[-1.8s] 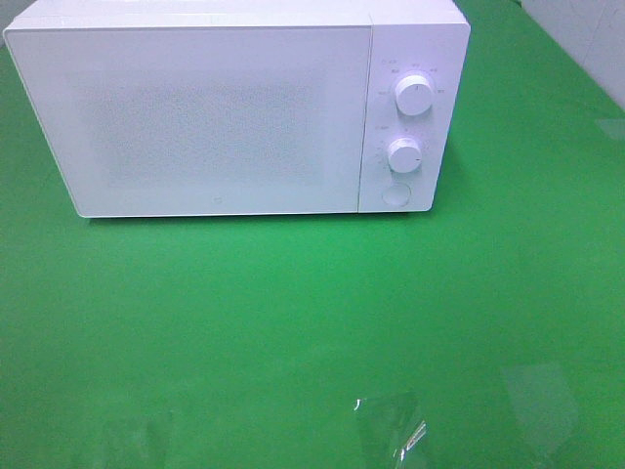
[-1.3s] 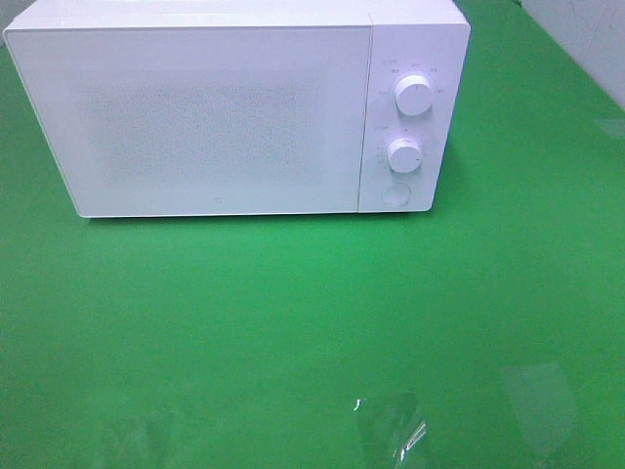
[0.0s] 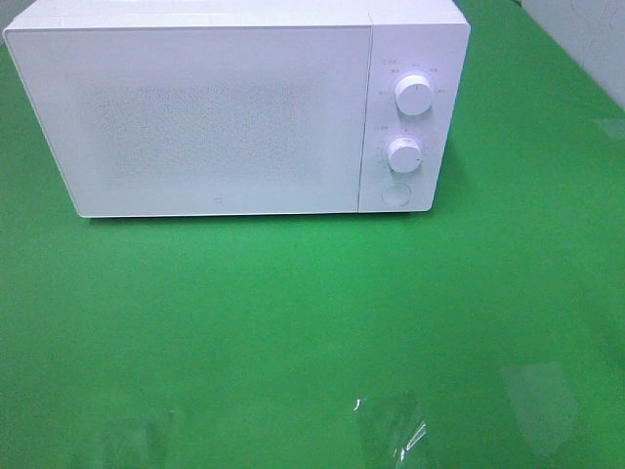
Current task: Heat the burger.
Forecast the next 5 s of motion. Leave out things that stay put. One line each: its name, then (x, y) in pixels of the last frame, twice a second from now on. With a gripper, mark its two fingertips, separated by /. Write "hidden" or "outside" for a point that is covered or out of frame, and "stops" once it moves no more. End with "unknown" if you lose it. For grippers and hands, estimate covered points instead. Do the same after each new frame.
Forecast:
right gripper: outside outside (579, 115)/(578, 166) (502, 175)/(491, 225) (460, 205)/(440, 245) (470, 198)/(457, 224) (477, 209)/(479, 228) (466, 226)/(467, 234) (427, 226)/(428, 234) (414, 207)/(415, 214) (402, 201)/(403, 207)

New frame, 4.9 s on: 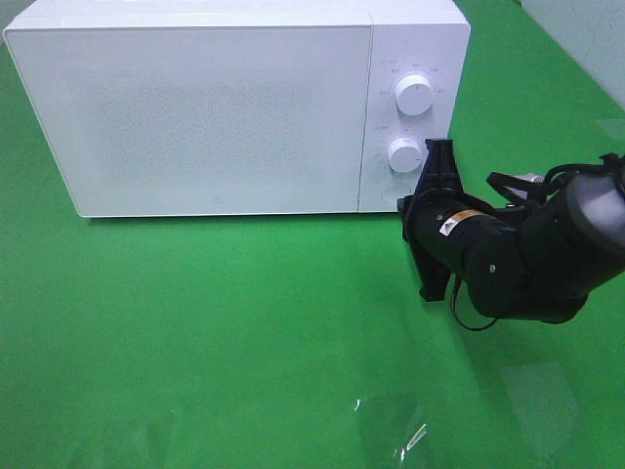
white microwave door: (198, 121) (198, 121) (198, 121) (198, 121) (198, 122) (177, 163) (130, 200) (115, 210) stops
right gripper: (402, 201)/(403, 208) (399, 198)/(400, 205) (395, 194)/(396, 201) (392, 191)/(393, 197) (392, 189)/(393, 196) (391, 189)/(392, 195) (391, 189)/(392, 195) (381, 188)/(382, 195) (379, 204)/(381, 211) (390, 213)/(402, 223) (378, 203)/(418, 229)

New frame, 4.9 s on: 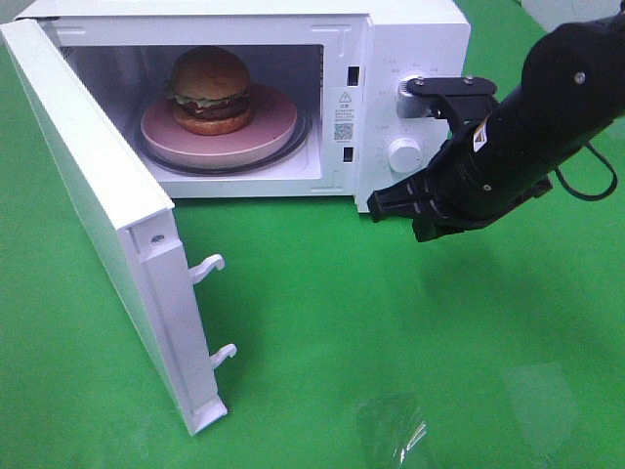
right gripper: (372, 204)/(418, 231) (400, 201)/(418, 220) (408, 187)/(415, 208) (385, 169)/(399, 200) (358, 165)/(371, 204) (329, 153)/(343, 195) (295, 147)/(308, 186) (270, 146)/(282, 186) (255, 146)/(265, 186) (246, 147)/(252, 189) (244, 152)/(247, 183)

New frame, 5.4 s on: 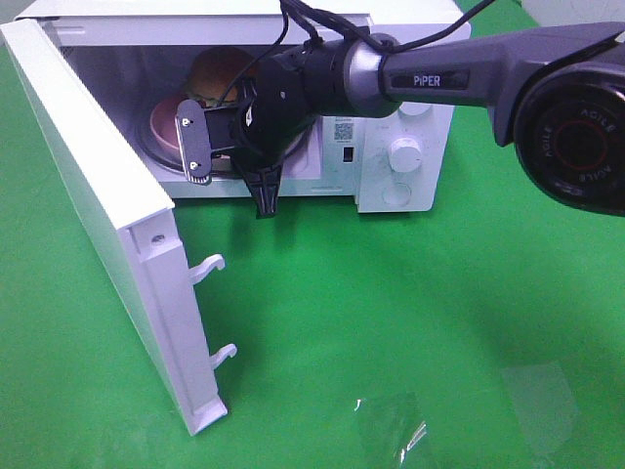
pink plate: (228, 124) (235, 134) (236, 146) (229, 157) (235, 177) (259, 189) (318, 198) (378, 208) (469, 208) (569, 206) (607, 203)
burger: (225, 91) (230, 99) (229, 109) (221, 116) (223, 132) (247, 142) (307, 147) (368, 152) (467, 158) (575, 165) hidden
right gripper: (246, 151)/(248, 166) (254, 159)/(256, 172) (264, 167)/(266, 179) (270, 177)/(272, 189) (286, 193)/(289, 205) (315, 203)/(318, 215) (385, 218)/(388, 231) (455, 233)/(458, 247) (531, 240)/(533, 254) (609, 245)/(610, 259) (623, 239)/(623, 253)

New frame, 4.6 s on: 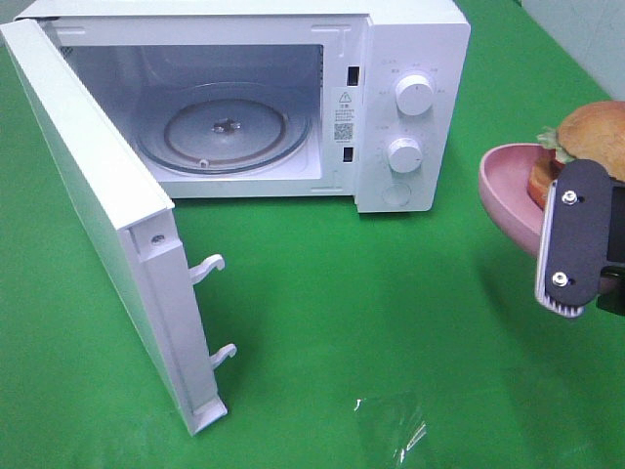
pink plate: (589, 205) (611, 202) (623, 217) (623, 274) (623, 306) (623, 320) stops
right gripper: (623, 246)/(623, 260) (623, 238)/(623, 251) (623, 248)/(623, 262) (623, 293)/(623, 307) (618, 308)/(620, 331) (592, 294)/(594, 324) (566, 259)/(578, 290) (612, 242)/(615, 268) outside outside outside

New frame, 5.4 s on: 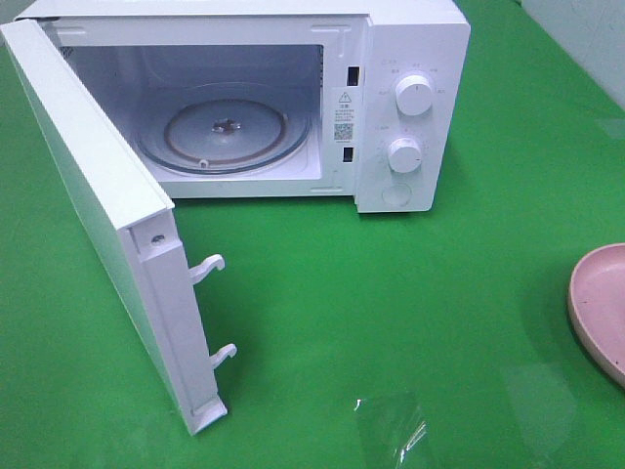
white microwave door: (113, 211) (113, 211) (113, 211) (113, 211) (113, 211) (113, 211) (113, 211) (125, 205) (137, 199) (148, 192) (169, 164)
left gripper: outside outside outside outside outside outside outside outside outside (85, 167)/(97, 211) (154, 148)/(173, 187)

